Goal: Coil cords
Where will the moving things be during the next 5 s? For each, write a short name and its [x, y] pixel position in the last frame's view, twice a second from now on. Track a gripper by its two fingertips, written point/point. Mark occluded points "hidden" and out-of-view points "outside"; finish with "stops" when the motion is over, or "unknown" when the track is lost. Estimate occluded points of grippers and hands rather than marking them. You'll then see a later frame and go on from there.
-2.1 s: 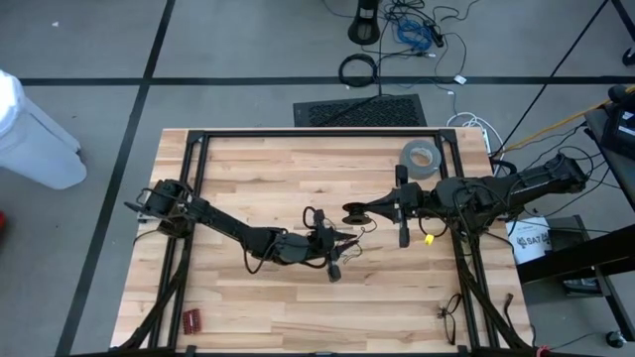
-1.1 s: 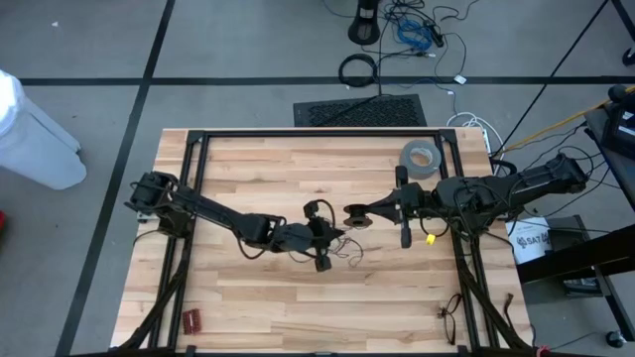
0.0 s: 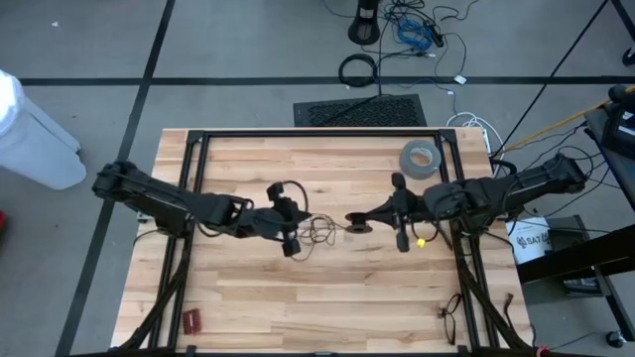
black spool: [358, 223] [346, 217] [337, 203] [331, 189] [331, 181] [337, 183] [349, 187] [362, 192] [364, 197] [365, 202] [365, 207]
thin dark cord: [316, 233] [304, 232] [309, 225] [321, 218] [332, 224] [343, 233] [350, 236] [357, 238] [361, 241] [365, 244] [369, 247]
robot's left gripper: [310, 214]/[310, 214] [310, 216]/[310, 216] [316, 205]/[316, 205] [330, 196]/[330, 196] [344, 207]/[344, 207] [345, 212]/[347, 220] [338, 230]/[339, 245] [340, 244]/[345, 259] [353, 245]/[359, 258] [352, 245]/[358, 258] [353, 237]/[358, 251]
robot's right gripper: [365, 216]/[365, 216] [353, 212]/[353, 212] [343, 203]/[343, 203] [340, 186]/[340, 186] [340, 180]/[340, 180] [345, 179]/[345, 179] [357, 188]/[357, 188] [371, 189]/[371, 189] [374, 186]/[374, 186] [374, 188]/[374, 188] [373, 200]/[373, 200]

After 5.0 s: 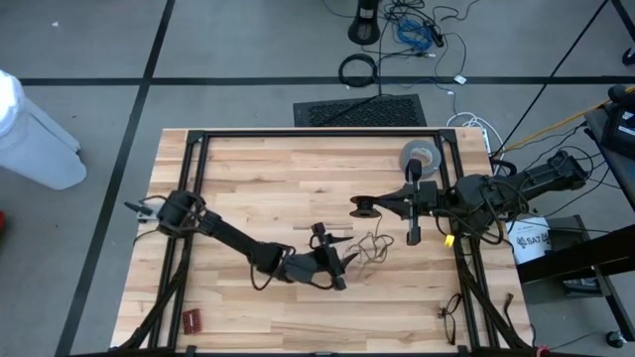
black spool: [365, 207] [365, 208] [365, 208] [365, 208] [365, 208] [365, 208] [367, 208] [371, 206] [383, 196] [404, 173] [413, 163]
thin dark cord: [369, 247] [370, 250] [369, 251] [370, 252] [370, 253] [370, 253] [368, 253] [362, 252] [348, 255] [331, 260] [325, 256]
robot's left gripper: [353, 237]/[358, 251] [362, 239]/[365, 253] [362, 233]/[366, 247] [362, 236]/[364, 246] [363, 239]/[365, 246] [364, 235]/[367, 247] [365, 234]/[367, 241] [362, 239]/[362, 239] [329, 270]/[329, 270] [292, 286]/[292, 286] [270, 291]/[270, 291]
robot's right gripper: [373, 200]/[373, 200] [373, 202]/[373, 202] [373, 202]/[373, 202] [373, 202]/[373, 202] [373, 202]/[373, 202] [373, 202]/[373, 202] [373, 202]/[373, 202] [374, 201]/[374, 201] [391, 190]/[391, 190] [413, 168]/[413, 168] [421, 158]/[421, 158]

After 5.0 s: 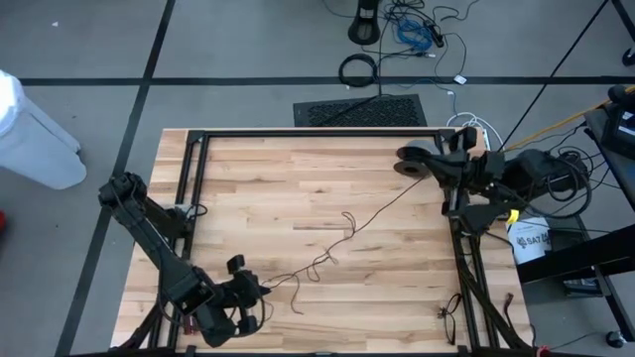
black spool: [413, 163] [418, 160] [412, 163] [406, 166] [401, 170] [395, 174] [392, 174] [389, 177] [385, 180] [388, 179] [401, 171]
thin dark cord: [325, 256] [327, 255] [342, 251] [356, 248] [368, 245] [366, 245] [366, 245] [365, 246] [364, 247] [363, 249] [356, 249]
robot's left gripper: [270, 291]/[270, 291] [270, 288]/[270, 291] [283, 257]/[290, 273] [336, 228]/[344, 245] [357, 218]/[365, 233] [364, 211]/[371, 226] [368, 212]/[374, 227] [370, 215]/[374, 226] [371, 217]/[373, 226] [370, 234]/[371, 235] [348, 247]/[348, 247]
robot's right gripper: [421, 158]/[421, 158] [426, 155]/[426, 155] [423, 157]/[423, 157] [412, 164]/[412, 164] [411, 165]/[411, 165] [404, 169]/[404, 169] [401, 171]/[401, 171] [400, 171]/[400, 171] [394, 176]/[394, 176] [395, 175]/[395, 175] [411, 165]/[411, 165]

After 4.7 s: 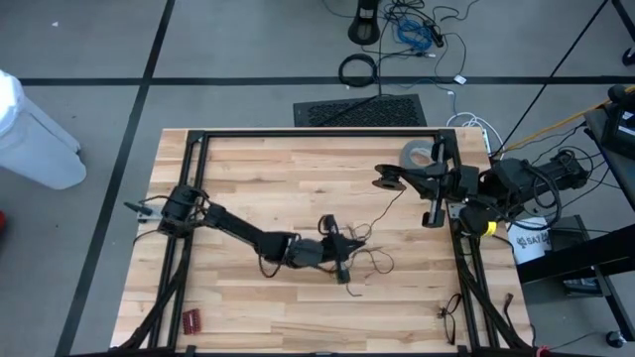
black spool: [390, 178] [408, 167] [411, 166] [405, 172] [389, 182] [383, 187] [378, 192] [374, 193] [372, 189] stops
thin dark cord: [362, 250] [352, 249] [330, 238] [328, 239] [327, 239] [327, 244] [327, 249] stops
robot's left gripper: [364, 243]/[364, 243] [337, 244]/[337, 245] [298, 240]/[298, 240] [288, 238]/[289, 242] [287, 234]/[292, 248] [299, 236]/[304, 255] [344, 239]/[345, 260] [350, 234]/[353, 254] [354, 236]/[357, 255] [354, 222]/[358, 241] [354, 217]/[355, 223]
robot's right gripper: [400, 172]/[400, 172] [417, 162]/[417, 162] [420, 161]/[420, 161] [414, 166]/[414, 166] [398, 177]/[398, 177] [391, 184]/[391, 184] [384, 188]/[384, 188] [381, 191]/[381, 191] [383, 185]/[383, 185] stops

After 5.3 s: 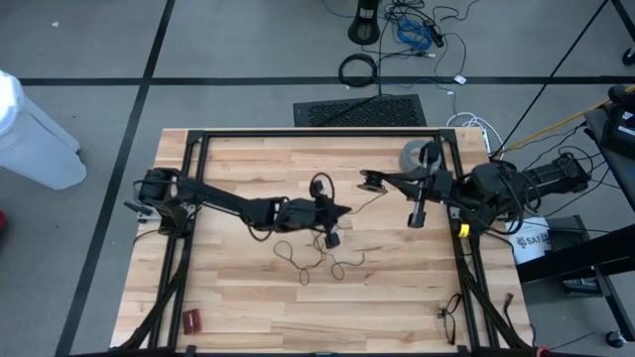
black spool: [373, 182] [373, 185] [368, 193] [366, 199] [364, 204] [362, 209] [360, 218] [349, 212] [343, 211] [342, 214] [339, 209]
robot's left gripper: [351, 208]/[351, 209] [326, 195]/[326, 195] [319, 204]/[319, 205] [317, 202]/[317, 202] [315, 202]/[315, 203] [315, 207]/[315, 207] [311, 200]/[311, 201] [309, 197]/[309, 197] [310, 197]/[310, 198] [310, 194]/[310, 194] [308, 184]/[308, 185]
robot's right gripper: [383, 177]/[383, 177] [382, 180]/[382, 180] [377, 187]/[377, 187] [374, 193]/[374, 193] [372, 198]/[372, 198] [369, 203]/[369, 203] [366, 211]/[366, 211] [355, 204]/[355, 204] [350, 203]/[350, 203] [348, 203]/[348, 203] [346, 213]/[346, 213]

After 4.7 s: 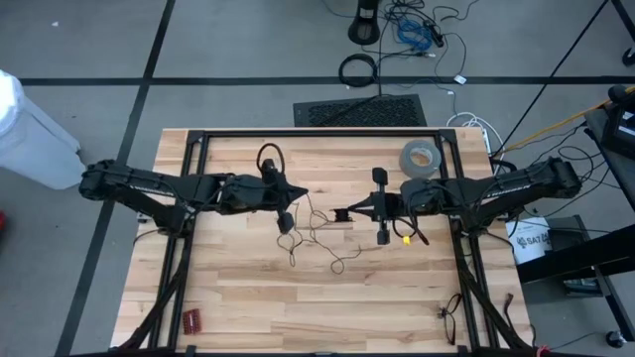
black spool: [341, 215] [337, 204] [333, 193] [330, 184] [331, 182] [332, 180] [338, 178] [343, 177] [347, 178] stops
thin dark cord: [316, 236] [322, 236] [329, 236] [335, 236] [338, 238] stops
robot's left gripper: [307, 190]/[307, 190] [310, 185]/[310, 185] [322, 186]/[322, 186] [338, 194]/[338, 194] [346, 206]/[346, 206] [347, 214]/[349, 224] [344, 219]/[349, 241] [342, 230]/[346, 255] [334, 247]/[334, 275] [322, 209]/[335, 229] [332, 198]/[344, 219]
robot's right gripper: [348, 209]/[348, 209] [343, 206]/[343, 206] [337, 191]/[337, 191] [338, 181]/[338, 181] [339, 177]/[339, 177] [341, 175]/[341, 175] [347, 173]/[347, 173] [351, 173]/[351, 173] [356, 174]/[356, 174] stops

